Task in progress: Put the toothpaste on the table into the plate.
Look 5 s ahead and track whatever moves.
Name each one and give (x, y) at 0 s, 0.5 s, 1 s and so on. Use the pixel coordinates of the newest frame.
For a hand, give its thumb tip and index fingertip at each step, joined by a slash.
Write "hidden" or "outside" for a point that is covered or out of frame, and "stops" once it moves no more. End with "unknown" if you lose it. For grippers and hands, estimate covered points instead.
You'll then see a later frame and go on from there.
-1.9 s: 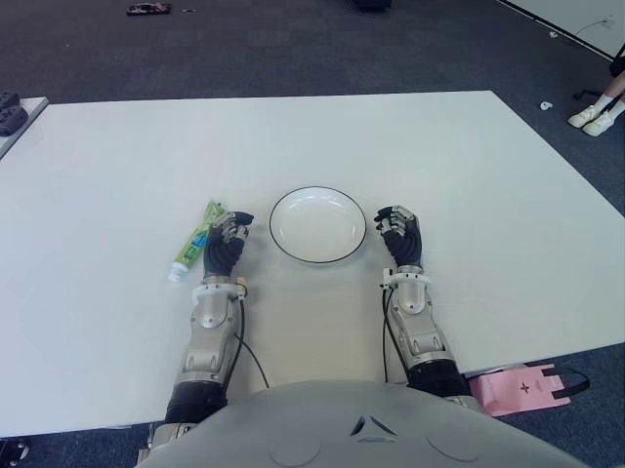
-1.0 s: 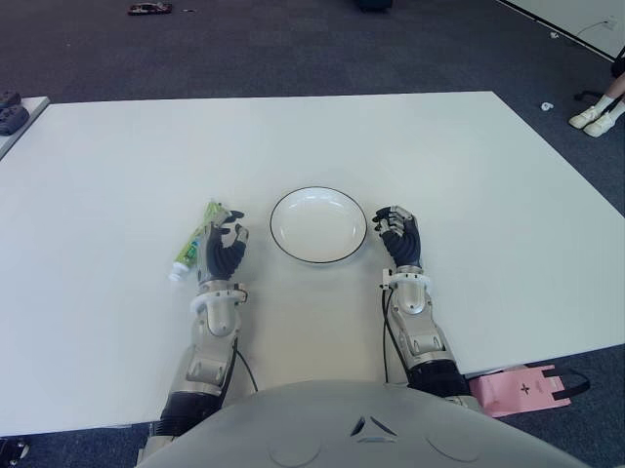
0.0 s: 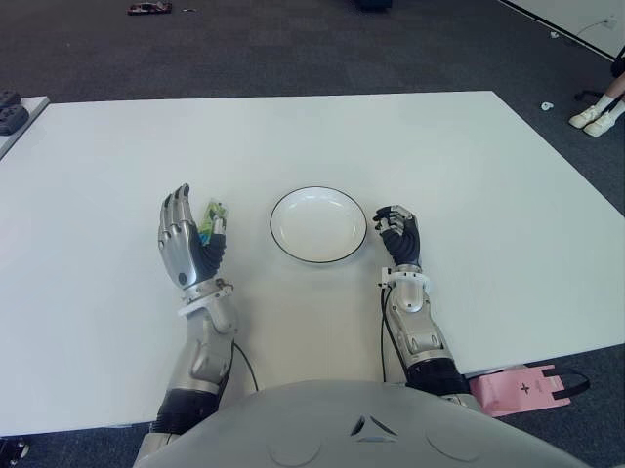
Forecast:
green toothpaste tube: (196, 241) (196, 241) (196, 241) (195, 236) (194, 232) (189, 231) (178, 231) (167, 231) hidden hidden hidden
left robot hand: (219, 214)/(186, 185) (222, 217)/(193, 193) (225, 220)/(199, 200) (231, 222)/(208, 202) (233, 218)/(213, 200) (227, 210)/(209, 192) (214, 204)/(203, 190) (206, 201)/(200, 191) (205, 202)/(201, 192) (207, 203)/(204, 194) (209, 205)/(206, 196)

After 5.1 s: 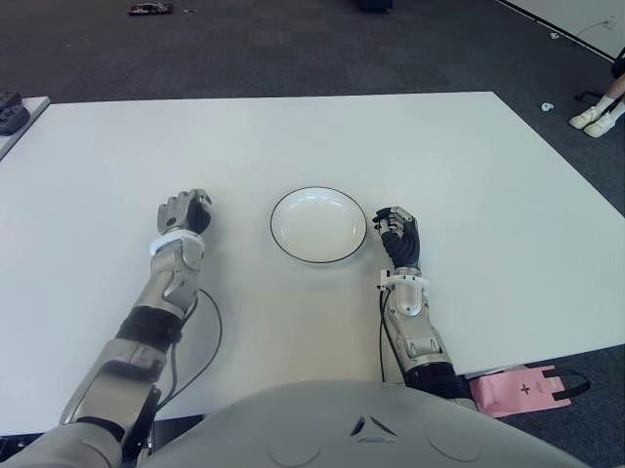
left robot hand: (209, 206)/(207, 197) (213, 212)/(212, 204) (225, 194)/(227, 187) (232, 175)/(237, 170) (268, 168)/(274, 163) (304, 161)/(311, 156) (340, 167)/(346, 164) (351, 187)/(357, 181) (353, 197)/(359, 192) (355, 205)/(361, 190) (361, 217)/(367, 175)

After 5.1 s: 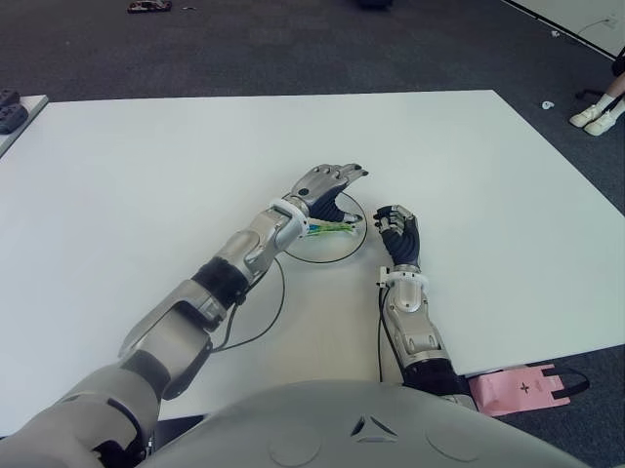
left robot hand: (361, 218)/(368, 173) (360, 221)/(363, 167) (345, 212)/(347, 165) (318, 194)/(321, 162) (291, 177)/(295, 159) (272, 173)/(277, 163) (261, 182)/(266, 173) (254, 196)/(262, 187) (250, 202)/(257, 195) (248, 202)/(254, 194) (245, 201)/(252, 192)

